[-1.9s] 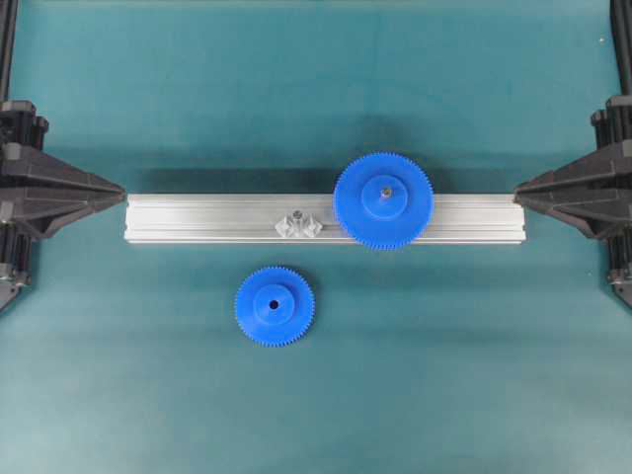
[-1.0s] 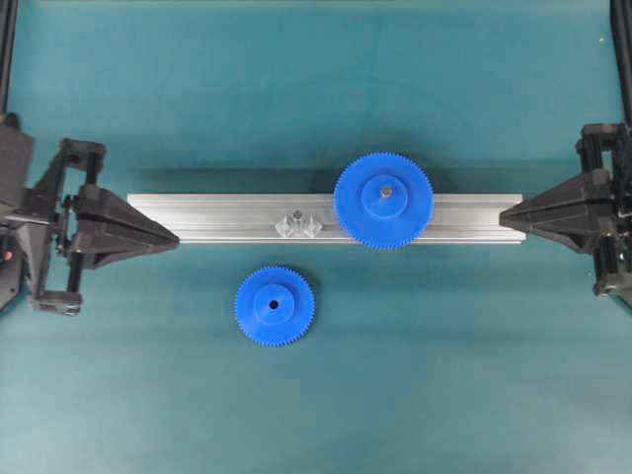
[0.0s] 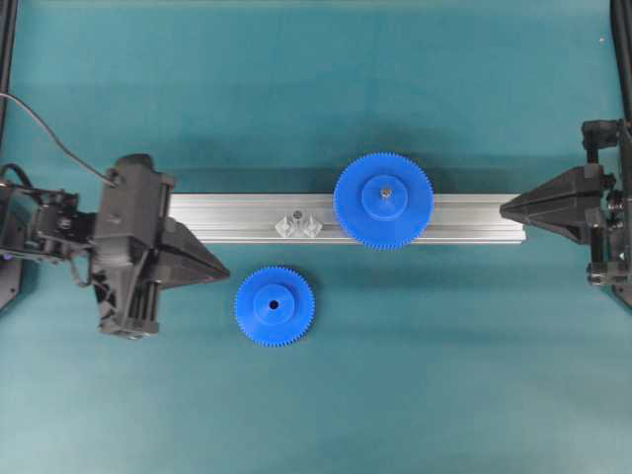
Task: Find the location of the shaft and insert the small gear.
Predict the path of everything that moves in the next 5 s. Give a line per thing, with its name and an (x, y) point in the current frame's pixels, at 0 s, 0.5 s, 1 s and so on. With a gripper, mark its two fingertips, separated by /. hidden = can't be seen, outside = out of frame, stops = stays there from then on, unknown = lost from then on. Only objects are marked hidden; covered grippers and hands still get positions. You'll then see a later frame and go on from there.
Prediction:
left gripper: (229, 271)/(229, 276) (237, 273)/(237, 279) (245, 276)/(245, 282) (253, 280)/(253, 286) (265, 284)/(264, 291) (272, 284)/(271, 298) (273, 278)/(271, 309) (274, 271)/(271, 321) (275, 267)/(273, 324) (275, 268)/(274, 326) (275, 272)/(274, 329)

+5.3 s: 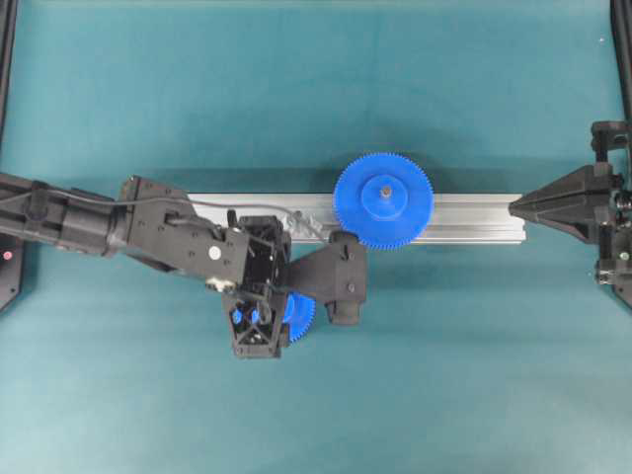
small blue gear: (275, 306) (275, 306) (275, 306) (275, 306) (275, 306) (275, 306) (277, 301) (279, 295) (284, 278) (290, 256) (292, 242)
left gripper: (275, 275)/(274, 331) (275, 278)/(274, 331) (275, 281)/(274, 326) (275, 285)/(274, 324) (275, 287)/(274, 325) (275, 287)/(274, 325) (278, 282)/(276, 320) (280, 276)/(278, 315) (285, 258)/(283, 299) (291, 235)/(289, 277) (293, 221)/(291, 262)

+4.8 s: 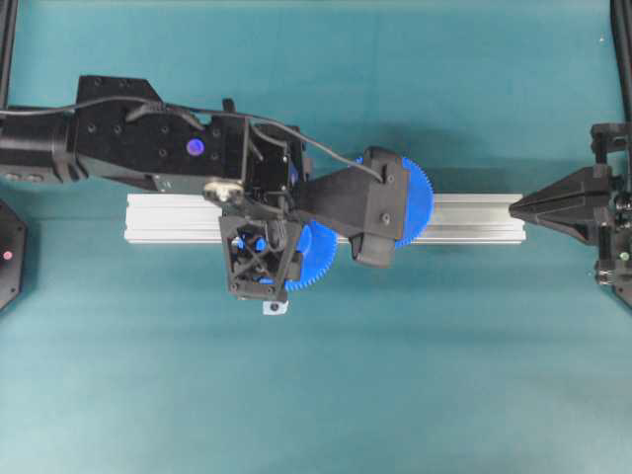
small blue gear: (292, 244) (291, 238) (294, 222) (300, 221) (302, 218) (300, 221) (299, 222) (299, 216) stops
left gripper: (293, 223)/(291, 265) (292, 217)/(291, 259) (294, 201)/(294, 243) (300, 201)/(300, 241) (302, 199)/(302, 238) (300, 201)/(300, 241) (299, 202)/(299, 242) (299, 196)/(299, 235) stops

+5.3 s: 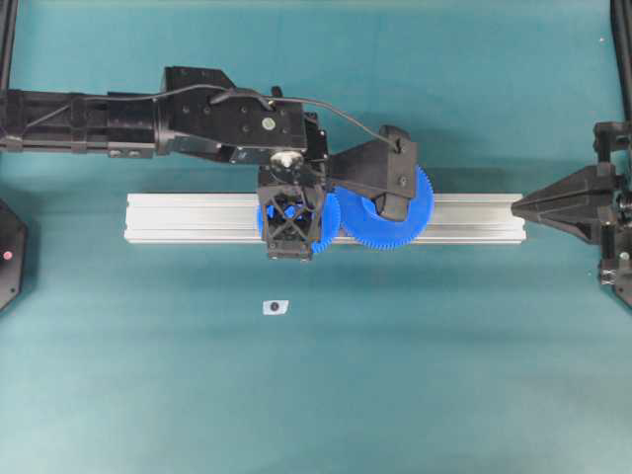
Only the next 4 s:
left gripper: (298, 195)/(298, 234) (300, 192)/(300, 237) (305, 187)/(306, 246) (301, 186)/(302, 245) (298, 184)/(299, 244) stops

